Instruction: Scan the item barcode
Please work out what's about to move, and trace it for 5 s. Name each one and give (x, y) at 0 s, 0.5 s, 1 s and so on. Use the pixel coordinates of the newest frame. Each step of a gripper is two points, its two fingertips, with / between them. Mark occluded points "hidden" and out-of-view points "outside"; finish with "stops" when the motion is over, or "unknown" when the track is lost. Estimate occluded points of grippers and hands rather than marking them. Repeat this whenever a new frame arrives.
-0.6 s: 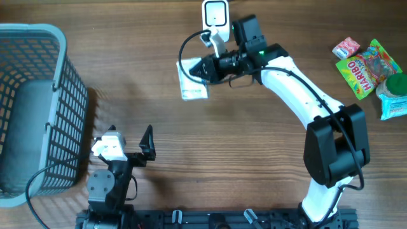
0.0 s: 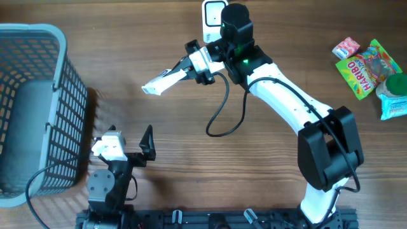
white and blue packet: (164, 81) (196, 68) (219, 40) (220, 15) (223, 21) (314, 52) (358, 85) (359, 97) stops
right gripper: (173, 77)/(170, 72) (200, 61)/(199, 58) (223, 37)/(223, 35) (229, 19)/(231, 16) (230, 25)/(231, 21) (320, 55)/(321, 49) outside outside outside (300, 113)/(336, 113) (299, 113)/(336, 114)

